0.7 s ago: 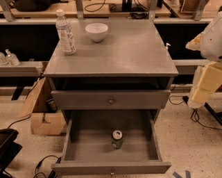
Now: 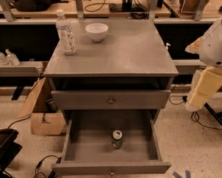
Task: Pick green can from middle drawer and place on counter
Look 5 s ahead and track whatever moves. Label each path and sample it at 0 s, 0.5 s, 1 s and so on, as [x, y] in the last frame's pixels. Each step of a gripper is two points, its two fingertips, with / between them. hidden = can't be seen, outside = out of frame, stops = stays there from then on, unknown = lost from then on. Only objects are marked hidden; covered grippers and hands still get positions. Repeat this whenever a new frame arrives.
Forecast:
robot gripper: [186, 50]/[188, 109] [177, 75]/[179, 131] [170, 88]/[170, 141] [165, 96]/[161, 146] [160, 104]/[152, 150] [145, 111]/[136, 151] [133, 115]/[124, 151] [125, 118]/[118, 152] [117, 121]/[111, 154] [112, 126]/[108, 151] [110, 130]/[107, 147]

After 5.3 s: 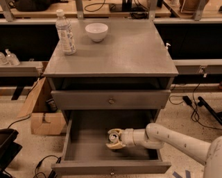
green can: [114, 141] [115, 141] [117, 140] [132, 131] [149, 108] [158, 82] [154, 59] [145, 56] [136, 52] stops
robot gripper: [108, 132]/[106, 145] [109, 132]/[108, 144] [110, 131]/[109, 143] [124, 120]/[124, 132] [141, 96]/[141, 107] [150, 69]/[149, 79] [149, 47]/[146, 54] [140, 44]/[137, 50] [132, 40]/[128, 46] [132, 41]/[128, 46] [131, 41]/[127, 47]

